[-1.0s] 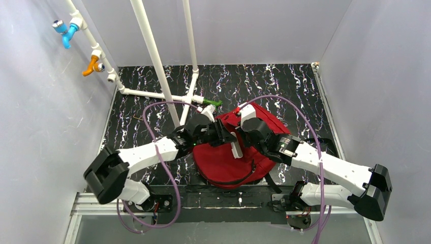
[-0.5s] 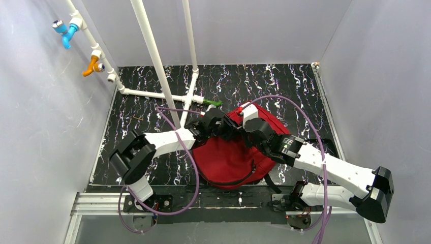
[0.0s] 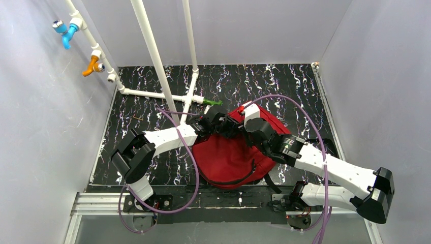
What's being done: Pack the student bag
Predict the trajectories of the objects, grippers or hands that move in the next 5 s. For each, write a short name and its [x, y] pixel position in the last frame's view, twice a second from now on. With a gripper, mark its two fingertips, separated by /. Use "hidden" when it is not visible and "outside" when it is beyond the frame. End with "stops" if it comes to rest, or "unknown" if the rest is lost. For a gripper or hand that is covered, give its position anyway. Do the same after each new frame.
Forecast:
left gripper: [242, 136]/[246, 130] [242, 137]/[246, 132] [236, 141]/[241, 138] [228, 145]/[234, 141] [237, 143]/[244, 138] [239, 146]/[245, 140] [232, 152]/[239, 148] [228, 157]/[234, 153] [228, 157]/[233, 154] [226, 158]/[231, 155] [225, 159]/[230, 155]
right gripper: [239, 129]/[242, 125] [242, 130]/[245, 126] [245, 131]/[248, 128] [245, 134]/[249, 130] [247, 135]/[250, 131] [247, 139]/[250, 135] [243, 149]/[246, 145] [239, 154]/[241, 149] [234, 147]/[235, 143] [228, 148]/[228, 144] [231, 136]/[230, 133]

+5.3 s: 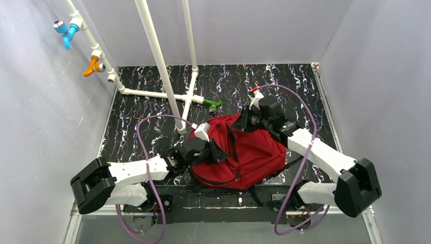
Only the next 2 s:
left gripper: [225, 159]/[230, 156] [224, 151]/[228, 148] [223, 138]/[228, 136] [221, 137]/[226, 134] [220, 140]/[224, 137]
right gripper: [233, 129]/[231, 125] [230, 137]/[228, 133] [231, 138]/[229, 134] [231, 135]/[228, 131] [229, 130]/[227, 126]

